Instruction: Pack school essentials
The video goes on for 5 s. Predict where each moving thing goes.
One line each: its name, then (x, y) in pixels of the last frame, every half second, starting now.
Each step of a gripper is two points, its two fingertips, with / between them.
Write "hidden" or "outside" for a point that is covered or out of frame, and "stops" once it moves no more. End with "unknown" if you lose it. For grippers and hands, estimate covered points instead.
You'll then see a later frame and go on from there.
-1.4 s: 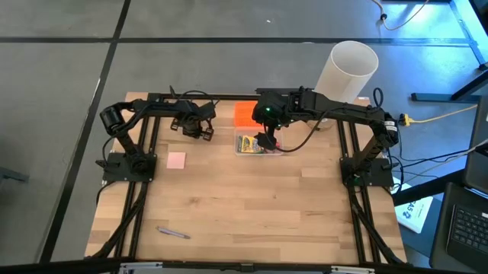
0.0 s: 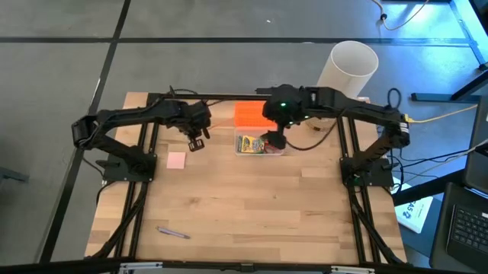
orange pencil: (217, 125) (232, 127) (247, 130) (257, 131) (257, 131) (257, 133) stops
robot's left gripper: (199, 133)/(200, 134) (219, 124)/(219, 125) (241, 129)/(241, 130) (242, 133)/(242, 134) (241, 135)/(241, 135) (239, 132)/(240, 132) (239, 131)/(239, 134) (239, 133)/(239, 135) (232, 129)/(233, 130) (207, 131)/(207, 132) (191, 148)/(191, 148)
robot's right gripper: (261, 137)/(265, 117) (276, 133)/(280, 113) (293, 136)/(296, 115) (294, 137)/(298, 116) (295, 137)/(298, 116) (294, 137)/(298, 116) (294, 137)/(298, 116) (294, 137)/(298, 117) (294, 137)/(297, 117) (295, 137)/(297, 116) (294, 144)/(292, 123)

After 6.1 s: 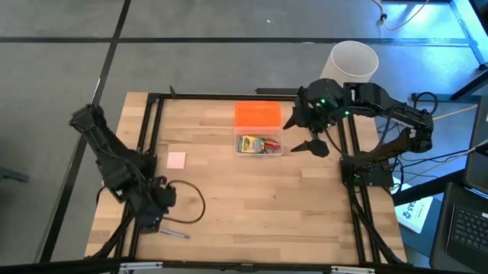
robot's left gripper: (168, 213)/(168, 214) (167, 222)/(167, 223) (172, 223)/(172, 224) (173, 227)/(173, 229) (173, 225)/(172, 230) (175, 228)/(174, 234) (173, 229)/(172, 235) (174, 232)/(172, 237) (174, 231)/(173, 236) stops

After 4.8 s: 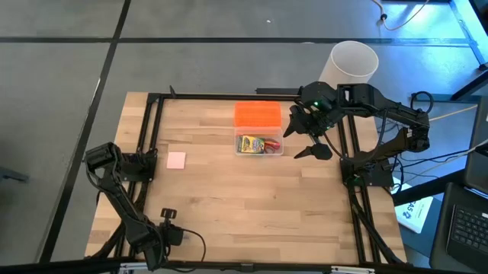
lavender pen: (173, 233) hidden (200, 208) (209, 192) (226, 161) (243, 131) (245, 128) (246, 128) (248, 127) (249, 130) (251, 133)
robot's left gripper: (175, 233)/(174, 234) (177, 232)/(177, 233) (190, 223)/(190, 225) (213, 187)/(212, 188) (231, 149)/(231, 151) (249, 129)/(248, 130) (256, 129)/(256, 131) stops
robot's right gripper: (294, 158)/(284, 137) (294, 158)/(284, 137) (297, 158)/(286, 138) (302, 153)/(293, 132) (300, 144)/(294, 122) (298, 141)/(296, 119) stops

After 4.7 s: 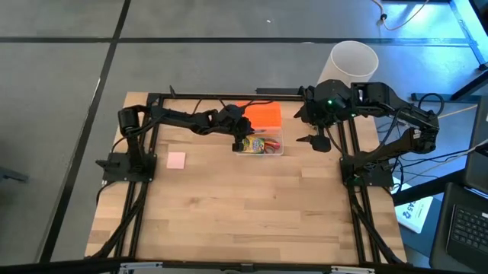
pink sticky note pad: (176, 160) (176, 160) (176, 160) (176, 160) (176, 160) (177, 160) (182, 162) (190, 165) stops
robot's left gripper: (254, 132)/(254, 133) (254, 131)/(254, 134) (250, 123)/(250, 127) (211, 128)/(212, 133) (184, 153)/(186, 156) (175, 161)/(177, 164) (184, 165)/(187, 168) (202, 174)/(203, 177) (200, 169)/(201, 173) (194, 166)/(195, 170) (194, 166)/(195, 170)

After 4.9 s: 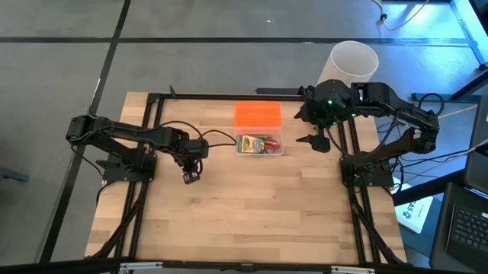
robot's left gripper: (194, 166)/(195, 170) (193, 166)/(194, 170) (192, 160)/(195, 172) (191, 157)/(192, 175) (192, 155)/(192, 173) (191, 156)/(191, 174) (192, 156)/(192, 174) (192, 156)/(192, 174) (193, 158)/(193, 176) stops

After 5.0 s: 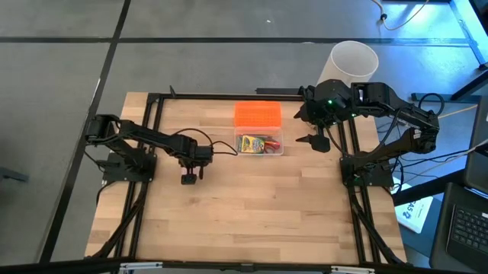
pink sticky note pad: (191, 166) (191, 166) (191, 166) (191, 166) (195, 164) hidden hidden hidden (254, 139) (262, 139) (269, 140)
robot's left gripper: (192, 160)/(192, 178) (192, 160)/(192, 178) (193, 160)/(193, 177) (193, 161)/(193, 177) (195, 162)/(195, 176) (204, 161)/(204, 174) (225, 145)/(226, 158) (245, 132)/(246, 145) (259, 132)/(260, 146) (273, 133)/(274, 146) (274, 134)/(275, 147)
robot's right gripper: (296, 140)/(295, 118) (296, 140)/(295, 118) (296, 140)/(295, 118) (296, 140)/(295, 118) (296, 140)/(295, 118) (296, 140)/(295, 118) (296, 140)/(295, 118) (296, 140)/(295, 118) (295, 140)/(294, 118) (292, 138)/(291, 115) (301, 132)/(305, 110)

